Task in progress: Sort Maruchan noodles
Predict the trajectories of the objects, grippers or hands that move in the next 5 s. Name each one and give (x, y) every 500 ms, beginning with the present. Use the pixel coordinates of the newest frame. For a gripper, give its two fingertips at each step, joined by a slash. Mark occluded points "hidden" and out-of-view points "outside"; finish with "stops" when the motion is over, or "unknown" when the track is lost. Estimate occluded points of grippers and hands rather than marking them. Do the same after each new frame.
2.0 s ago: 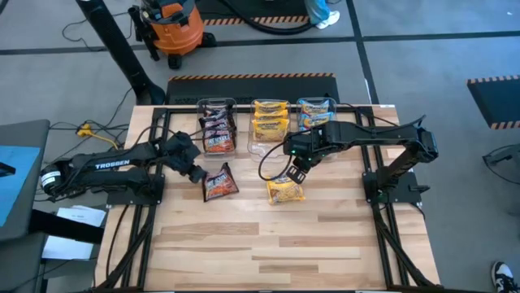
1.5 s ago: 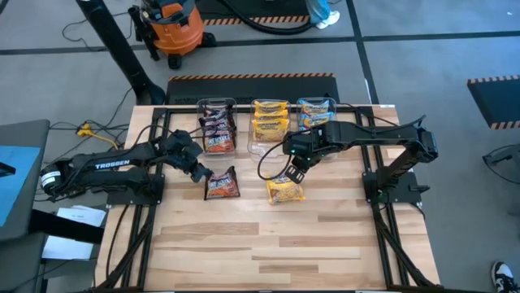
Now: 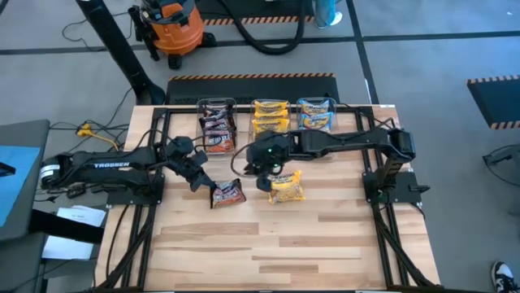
robot's right gripper: (243, 173)/(243, 169) (239, 176)/(239, 171) (233, 172)/(233, 168) (232, 175)/(231, 166) (232, 186)/(230, 177) (236, 192)/(233, 182) (240, 187)/(237, 177) (242, 186)/(240, 177) (245, 186)/(243, 179) (244, 187)/(244, 187) (244, 186)/(244, 186)

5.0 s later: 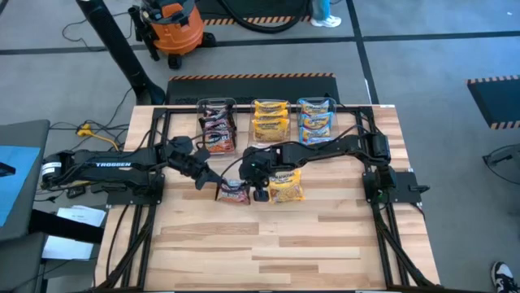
dark brown and orange noodle packet: (233, 192) (233, 176) (230, 167) (228, 158) (223, 145) (220, 140) (219, 141) (219, 142) (219, 143) stops
robot's left gripper: (221, 178)/(222, 181) (224, 166)/(225, 169) (227, 147)/(227, 149) (226, 135)/(226, 137) (222, 127)/(222, 129) (217, 129)/(218, 131) (219, 134)/(220, 136) (215, 139)/(216, 141) (219, 142)/(219, 143) (221, 147)/(221, 148) (223, 152)/(223, 153)
robot's right gripper: (244, 186)/(244, 186) (239, 176)/(239, 176) (234, 163)/(234, 163) (230, 153)/(230, 153) (228, 135)/(228, 135) (224, 116)/(224, 116) (219, 123)/(219, 123) (217, 127)/(217, 127) (218, 128)/(217, 128) (221, 133)/(221, 132) (226, 137)/(227, 132)

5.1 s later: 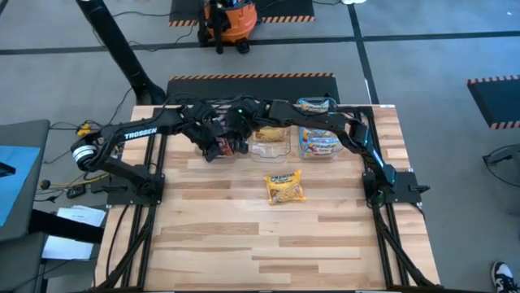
robot's left gripper: (223, 153)/(223, 154) (219, 144)/(219, 144) (220, 145)/(220, 146) (220, 145)/(220, 145) (220, 141)/(220, 141) (215, 136)/(215, 137) (210, 137)/(210, 137) stops
robot's right gripper: (228, 138)/(228, 133) (229, 133)/(230, 126) (228, 134)/(229, 127) (229, 134)/(229, 128) (234, 140)/(235, 134) (253, 153)/(253, 146) (278, 172)/(277, 166) (302, 190)/(302, 185) (312, 192)/(314, 187) (315, 191)/(318, 188) (306, 191)/(312, 185)

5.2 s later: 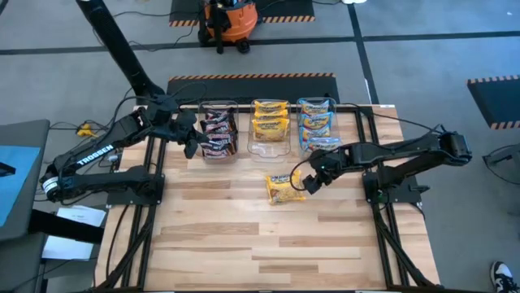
yellow noodle packet: (285, 187) (285, 187) (285, 187) (285, 188) (281, 190) (275, 193) (264, 193) (258, 174) (259, 144) (266, 129) (267, 135)
robot's right gripper: (304, 188)/(311, 183) (300, 189)/(308, 188) (297, 183)/(304, 183) (296, 180)/(303, 181) (287, 188)/(294, 188) (284, 191)/(284, 191) (273, 191)/(273, 191) (260, 175)/(260, 175) (266, 144)/(266, 144) (277, 121)/(277, 120) (276, 132)/(276, 131)

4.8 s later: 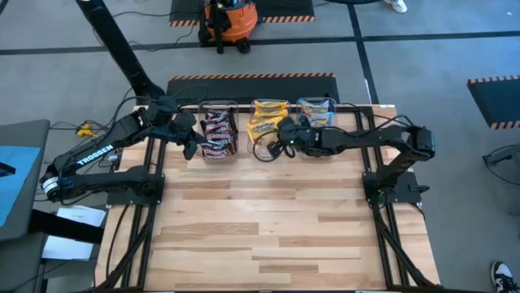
yellow noodle packet: (266, 133) (267, 138) (268, 137) (269, 139) (269, 141) (269, 142) stops
robot's right gripper: (276, 129)/(276, 128) (276, 135)/(276, 134) (276, 133)/(278, 132) (273, 137)/(277, 135) (273, 142)/(281, 138) (270, 138)/(278, 132) (262, 124)/(267, 114) (258, 129)/(260, 119) (263, 138)/(265, 128) (268, 139)/(270, 129) (270, 144)/(271, 136)

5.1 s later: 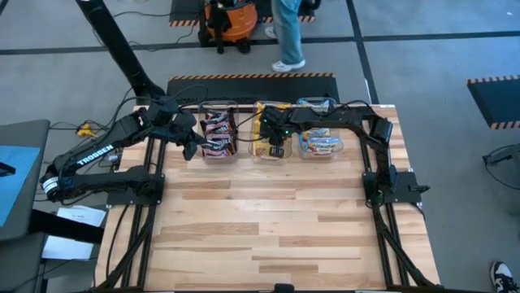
robot's right gripper: (271, 143)/(271, 137) (271, 143)/(272, 143) (273, 137)/(273, 137) (274, 130)/(274, 130) (273, 131)/(274, 130) (273, 131)/(274, 128) (275, 134)/(277, 129) (274, 136)/(277, 130) (281, 172)/(282, 165) (285, 170)/(287, 164) (285, 158)/(288, 153)

